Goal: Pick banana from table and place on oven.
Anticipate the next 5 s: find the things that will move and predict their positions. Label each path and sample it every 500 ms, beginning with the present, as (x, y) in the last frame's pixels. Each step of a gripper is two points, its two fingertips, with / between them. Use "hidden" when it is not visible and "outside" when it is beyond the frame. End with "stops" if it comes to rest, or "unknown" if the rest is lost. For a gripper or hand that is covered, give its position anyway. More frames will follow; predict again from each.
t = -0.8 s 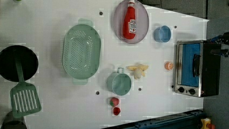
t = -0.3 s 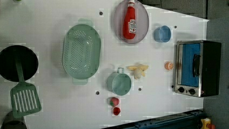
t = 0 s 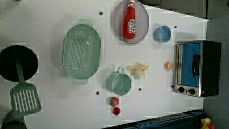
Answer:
peeled toy banana: (138, 71) (138, 71) (138, 71) (138, 71) (138, 71) (142, 69) (150, 64) (171, 65) (196, 67) (221, 70) (221, 70)
robot gripper: outside outside (165, 66)/(174, 79) (148, 65)/(157, 76) (134, 70)/(143, 78) (136, 70)/(142, 75) (146, 65)/(149, 69) (168, 65)/(171, 70) (195, 66)/(198, 72) (222, 68)/(225, 74) (222, 69)/(227, 75)

